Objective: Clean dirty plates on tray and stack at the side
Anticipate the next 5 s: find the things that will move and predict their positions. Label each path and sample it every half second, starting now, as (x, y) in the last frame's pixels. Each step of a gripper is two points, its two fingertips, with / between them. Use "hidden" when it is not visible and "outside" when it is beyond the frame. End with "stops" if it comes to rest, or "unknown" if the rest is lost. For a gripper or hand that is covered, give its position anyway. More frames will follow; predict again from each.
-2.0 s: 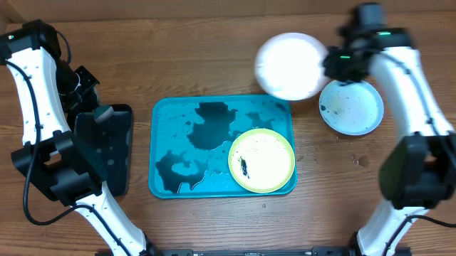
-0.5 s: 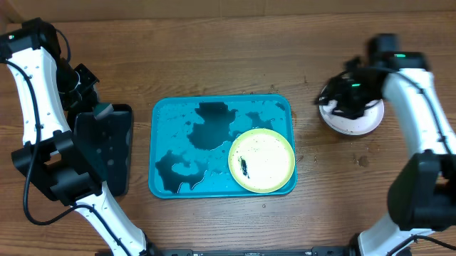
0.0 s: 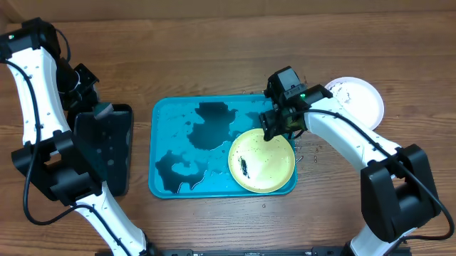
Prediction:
yellow plate: (261, 161) (261, 161) (254, 154) (241, 142) (236, 137) (236, 137) (235, 137) (234, 136) (233, 135) (232, 133) (226, 116)
green sponge: (100, 107) (100, 107) (101, 106) (102, 106) (102, 105) (102, 105) (103, 104) (105, 103) (108, 102) (155, 95) (213, 110)
robot's left gripper: (97, 104)/(98, 104) (98, 104)/(98, 103) (98, 104)/(98, 103) (99, 103)/(99, 103) (99, 102)/(99, 102) (99, 102)/(99, 102) (99, 102)/(99, 102) (100, 102)/(100, 102) (106, 100)/(107, 100) (155, 94)/(155, 94) (213, 107)/(213, 107)
robot's right gripper: (267, 130)/(289, 123) (268, 135)/(287, 128) (274, 137)/(277, 136) (253, 116)/(270, 113) (256, 149)/(277, 159) (238, 159)/(255, 169) (240, 158)/(256, 168) (246, 158)/(263, 165) (256, 155)/(260, 156) (264, 137)/(264, 137) (257, 117)/(257, 117)

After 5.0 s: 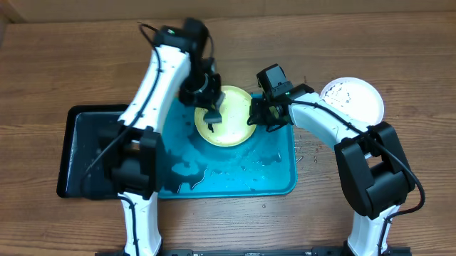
green sponge: (213, 110) (214, 112) (215, 114) (213, 113) (220, 102) (230, 114) (216, 117) (216, 114) (217, 111) (213, 105) (190, 89)
robot's left gripper: (213, 107)/(213, 107) (218, 116)/(218, 116) (223, 114)/(224, 113) (201, 113)/(202, 113) (224, 101)/(224, 100) (231, 116)/(231, 116) (203, 116)/(203, 116) (203, 90)/(204, 90) (232, 106)/(232, 106) (207, 107)/(207, 107) (189, 88)/(190, 88)

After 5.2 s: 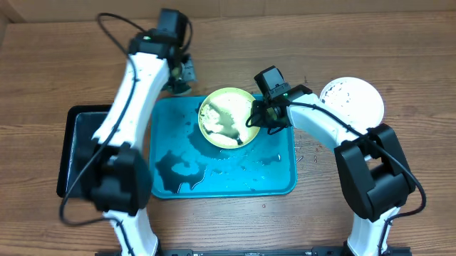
yellow plate: (229, 118) (240, 95) (234, 86) (227, 78) (219, 84) (210, 102) (285, 80) (368, 80) (365, 96) (355, 103) (351, 105)
green sponge: (181, 83) (121, 104) (113, 112) (106, 121) (103, 124) (103, 124) (103, 124) (103, 124) (104, 122) (104, 122) (100, 132)
robot's left gripper: (176, 80)/(177, 80) (116, 101)/(116, 101) (105, 117)/(105, 117) (99, 123)/(99, 123) stops
robot's right gripper: (261, 119)/(261, 119) (275, 91)/(275, 91) (271, 75)/(271, 75) (241, 71)/(241, 71) (242, 73)/(242, 73) (239, 92)/(239, 92) (339, 79)/(339, 79) (401, 105)/(401, 105) (390, 117)/(390, 117) (363, 118)/(370, 127) (343, 100)/(358, 118)

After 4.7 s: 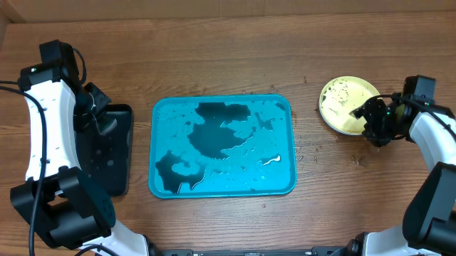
green sponge: (104, 122) (98, 138) (99, 154) (94, 154) (94, 154) hidden hidden hidden hidden hidden hidden
robot's left gripper: (100, 120)/(100, 119) (97, 134)/(97, 133) (90, 151)/(100, 139) (91, 123)/(106, 105) (104, 121)/(137, 104) (106, 136)/(140, 118) (112, 137)/(144, 120) (118, 142)/(149, 125) (122, 147)/(152, 129) stops
robot's right gripper: (350, 114)/(363, 132) (331, 94)/(349, 110) (328, 85)/(352, 100) (337, 95)/(365, 108) (364, 138)/(401, 154) (379, 122)/(418, 142) (380, 122)/(419, 142) (380, 122)/(419, 142) (385, 131)/(426, 151) (358, 124)/(394, 131) (351, 132)/(385, 135)

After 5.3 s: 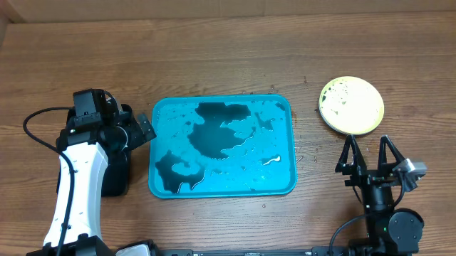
robot's left gripper: (122, 147)/(152, 129) (122, 147)/(152, 129) (122, 147)/(152, 129) (122, 147)/(152, 129) (122, 147)/(152, 129) (121, 147)/(151, 131) (136, 147)/(168, 145) (142, 153)/(175, 156) (147, 153)/(181, 159) (131, 155)/(167, 152) (129, 151)/(167, 150)
robot's right gripper: (349, 136)/(383, 137) (344, 137)/(378, 138) (337, 142)/(373, 144) stops

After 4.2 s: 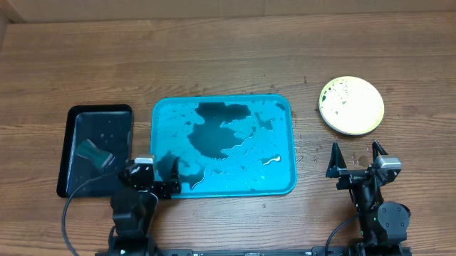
robot's left gripper: (142, 159)/(176, 159) (128, 152)/(165, 150) stops

